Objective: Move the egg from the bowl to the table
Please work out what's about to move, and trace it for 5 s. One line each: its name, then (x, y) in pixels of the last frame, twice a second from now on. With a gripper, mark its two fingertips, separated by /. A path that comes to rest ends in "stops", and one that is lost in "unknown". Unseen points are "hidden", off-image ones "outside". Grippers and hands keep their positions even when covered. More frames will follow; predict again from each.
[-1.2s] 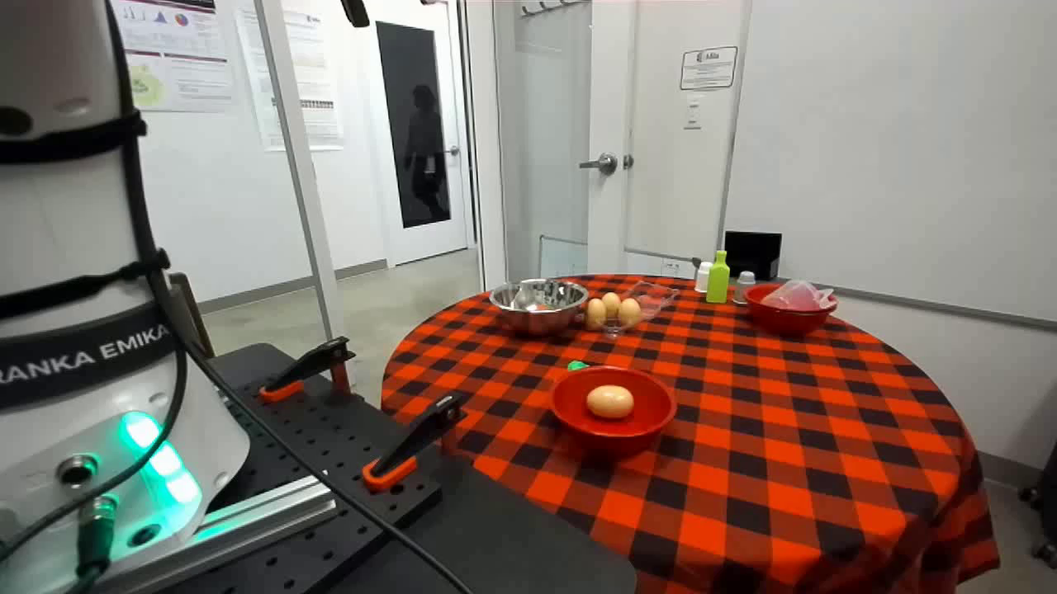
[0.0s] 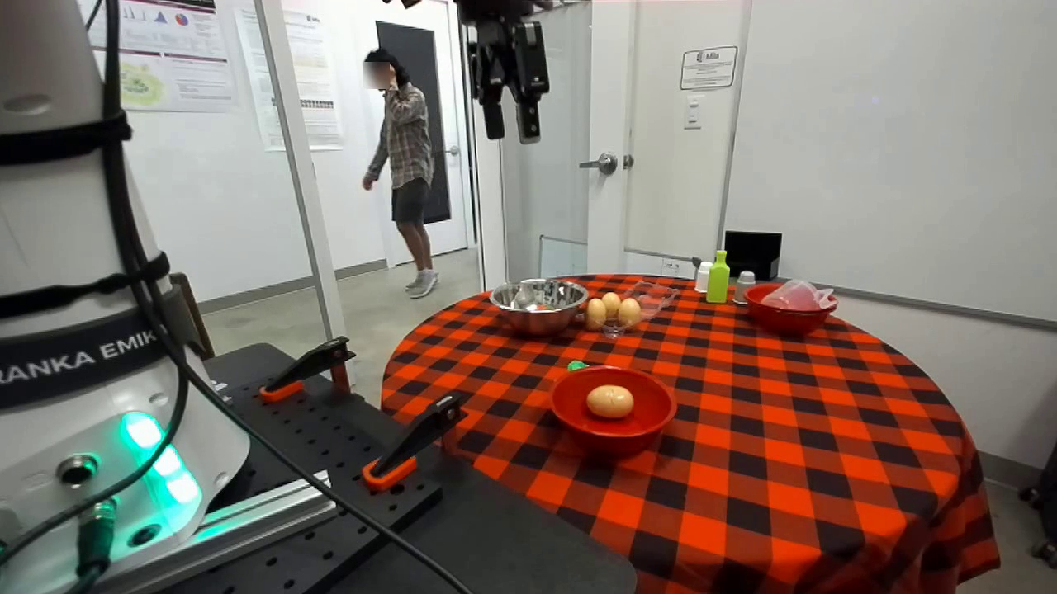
gripper: (534, 144)/(501, 141) (567, 206)/(550, 190) (575, 267)/(568, 245) (575, 311)/(576, 284) (565, 351)/(572, 321) (572, 378)/(579, 346) (599, 396)/(603, 363) (616, 405)/(617, 373) (613, 416)/(615, 383) (611, 421)/(612, 388) (609, 426)/(610, 395)

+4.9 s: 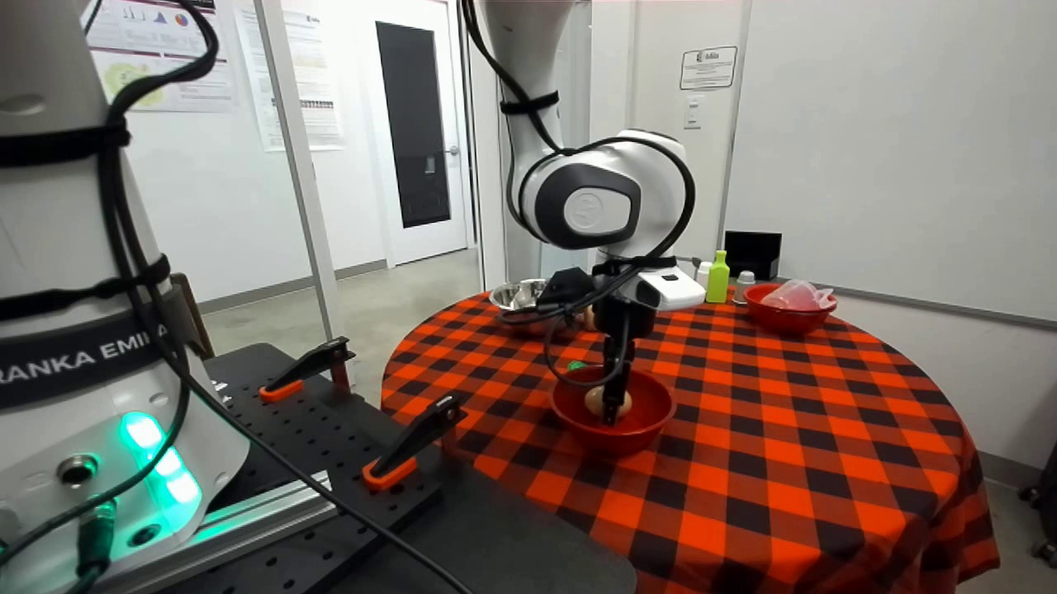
brown egg: (608, 401) (605, 409) (604, 395) (574, 338) (500, 276) (460, 267) (454, 291) (457, 315) (468, 336) (471, 351) (477, 361)
gripper: (610, 424)/(611, 392) (606, 431)/(607, 413) (609, 428)/(610, 411) (586, 362)/(587, 345) (499, 288)/(493, 276) (464, 270)/(449, 263) (462, 295)/(446, 289) (471, 328)/(457, 322) (479, 347)/(466, 341) (480, 364)/(468, 358) (485, 372)/(476, 364)

